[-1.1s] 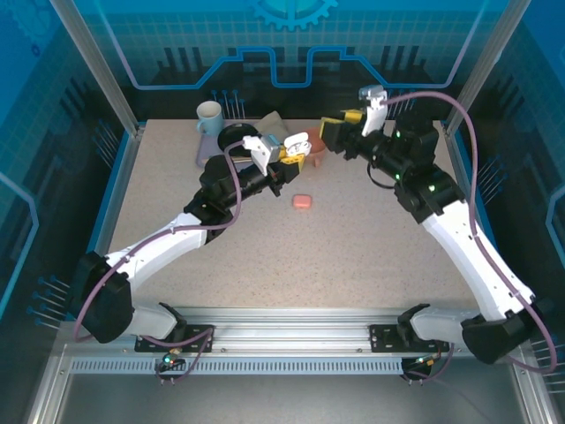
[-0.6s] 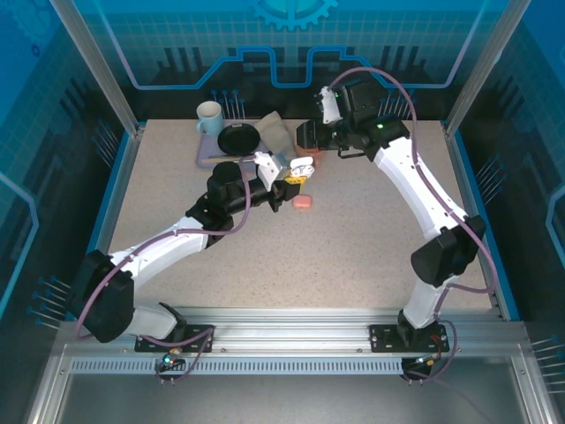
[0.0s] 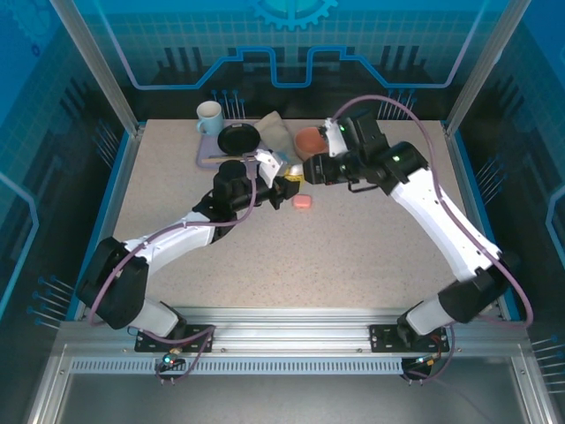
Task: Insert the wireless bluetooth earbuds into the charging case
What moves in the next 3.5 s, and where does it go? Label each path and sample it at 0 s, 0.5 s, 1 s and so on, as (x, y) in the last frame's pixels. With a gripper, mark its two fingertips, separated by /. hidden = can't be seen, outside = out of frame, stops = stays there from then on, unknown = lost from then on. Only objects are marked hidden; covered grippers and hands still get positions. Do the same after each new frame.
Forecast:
white earbud charging case: (300, 171) (298, 179) (301, 222) (298, 239) stops
robot's left gripper: (299, 172)/(303, 177) (297, 180)/(301, 183) (304, 236)/(308, 234) (292, 248)/(305, 241) (241, 227)/(270, 217) (188, 188)/(222, 191) (184, 202)/(215, 203) (185, 199)/(213, 199)
robot's right gripper: (306, 172)/(319, 171) (343, 191)/(359, 196) (349, 205)/(365, 211) (350, 202)/(366, 209) (355, 193)/(384, 206) (376, 199)/(408, 205) (372, 212)/(403, 211) (366, 199)/(396, 196)

